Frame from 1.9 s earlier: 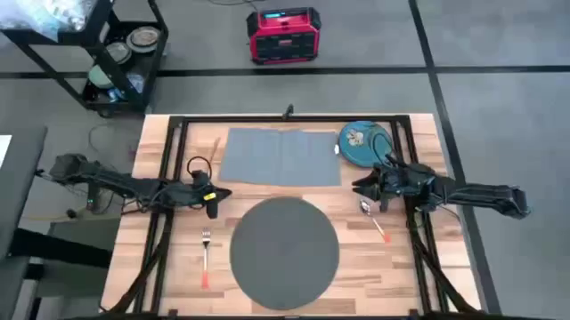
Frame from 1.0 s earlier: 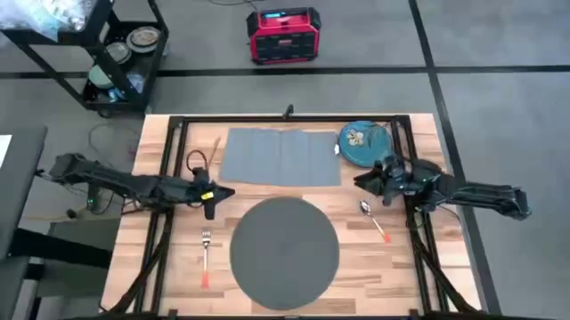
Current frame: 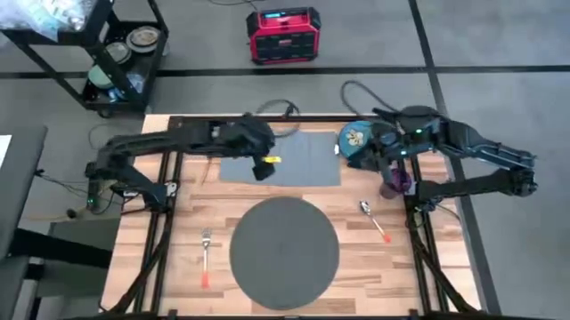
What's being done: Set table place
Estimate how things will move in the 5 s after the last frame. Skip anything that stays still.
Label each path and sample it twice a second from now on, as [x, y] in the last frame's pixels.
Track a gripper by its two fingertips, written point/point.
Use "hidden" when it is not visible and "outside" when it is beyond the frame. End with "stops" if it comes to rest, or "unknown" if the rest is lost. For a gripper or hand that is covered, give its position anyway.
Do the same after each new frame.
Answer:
left gripper: [270, 148]/[270, 145] [242, 148]/[245, 144] [227, 148]/[236, 140] [220, 148]/[233, 137] [220, 147]/[233, 135] [219, 148]/[231, 137] [221, 150]/[230, 141] [223, 152]/[229, 146] [224, 152]/[227, 149] [225, 146]/[227, 143] [236, 138]/[237, 135]
right gripper: [348, 165]/[346, 159] [345, 162]/[344, 156] [345, 160]/[345, 153] [345, 159]/[345, 153] [344, 159]/[345, 152] [344, 156]/[345, 149] stops

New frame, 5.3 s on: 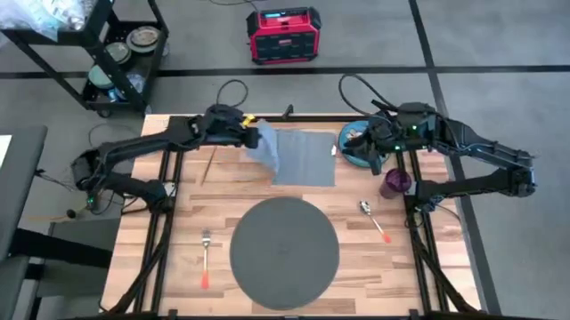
grey cloth napkin: [290, 154] [305, 156] [315, 161] [320, 165] [320, 165] [320, 165] [320, 165] [319, 165] [319, 165] [317, 165] [314, 165]
left gripper: [252, 136]/[253, 133] [292, 147]/[294, 144] [314, 154]/[317, 151] [304, 157]/[310, 150] [291, 162]/[301, 152] [290, 163]/[300, 153] [289, 160]/[299, 149] [286, 156]/[297, 146] [288, 159]/[298, 148] [290, 159]/[297, 151] [289, 158]/[294, 153]
right gripper: [342, 152]/[344, 145] [342, 152]/[344, 145] [342, 152]/[344, 145] [342, 152]/[344, 145] [342, 152]/[344, 145] [343, 148]/[344, 141] [343, 145]/[345, 138] [344, 143]/[346, 136] [345, 140]/[348, 132] [346, 137]/[350, 129] [347, 135]/[350, 127]

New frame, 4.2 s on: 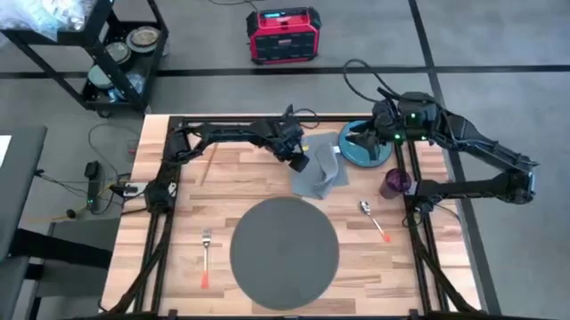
grey cloth napkin: [319, 165] [316, 165] [313, 165] [311, 163] [309, 156] [297, 158] [277, 166] stops
left gripper: [290, 160]/[299, 150] [289, 159]/[296, 152] [288, 158]/[293, 153] [288, 155]/[291, 152] [289, 141]/[292, 138] [275, 146]/[277, 143] [246, 162]/[251, 158] [240, 148]/[247, 137] [247, 143]/[254, 131] stops
right gripper: [346, 138]/[349, 130] [346, 136]/[350, 128] [347, 135]/[350, 127] [347, 133]/[351, 125] [347, 132]/[351, 124] [346, 131]/[351, 123] [346, 130]/[351, 122] [346, 129]/[350, 121] [342, 129]/[346, 122] stops

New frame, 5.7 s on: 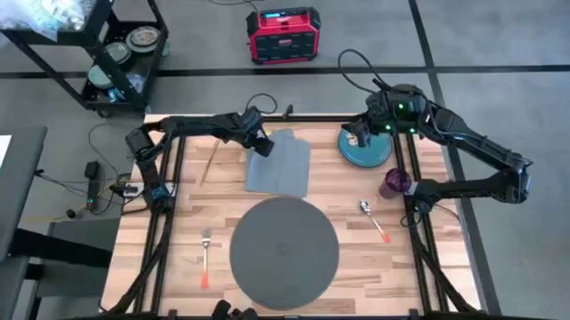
grey cloth napkin: [278, 164] [278, 164] [278, 164] [278, 164] [275, 163] [257, 159] [240, 156] [226, 153] [222, 151] stops
left gripper: [250, 148]/[258, 136] [255, 140]/[264, 130] [254, 147]/[263, 137] [255, 146]/[261, 139] [254, 144]/[256, 141] [237, 140]/[240, 137] [221, 135]/[224, 133] [217, 131]/[220, 128] [215, 128]/[217, 125] [213, 128]/[220, 123] [224, 143]/[230, 139]

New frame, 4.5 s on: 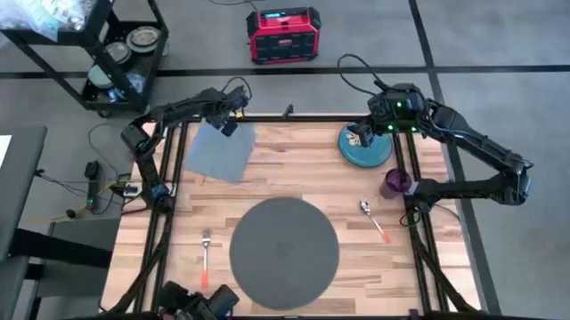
grey cloth napkin: [221, 151] [221, 151] [225, 153] [240, 157] [243, 158] [243, 158] [243, 158] [244, 158] [247, 158] [275, 141] [307, 147]
left gripper: [213, 128]/[220, 123] [224, 144]/[230, 139] [240, 154]/[244, 149] [264, 152]/[269, 147] [241, 138]/[249, 130] [222, 131]/[232, 123] [221, 132]/[228, 126] [226, 133]/[228, 130] [237, 132]/[240, 129] [269, 124]/[271, 121] [305, 132]/[307, 130]
right gripper: [347, 128]/[353, 121] [347, 129]/[353, 121] [347, 129]/[353, 122] [347, 127]/[352, 121] [346, 127]/[352, 121] [346, 127]/[352, 121] [346, 127]/[352, 121] [346, 126]/[352, 120] [346, 125]/[352, 119] [346, 125]/[352, 119] [357, 120]/[360, 112]

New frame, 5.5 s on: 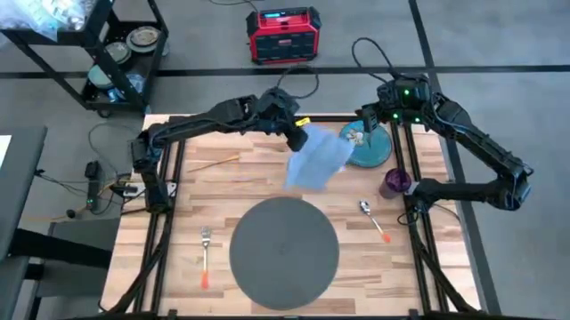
grey cloth napkin: [317, 156] [276, 162] [267, 156] [265, 156] [265, 156] [265, 156] [267, 153] [266, 150] [274, 154] stops
left gripper: [298, 133]/[300, 131] [261, 138]/[263, 136] [246, 133]/[250, 130] [240, 135]/[246, 129] [233, 143]/[241, 133] [236, 145]/[240, 140] [248, 132]/[250, 130] [263, 135]/[265, 132] [280, 140]/[283, 138] [286, 142]/[292, 136] [277, 144]/[287, 134]

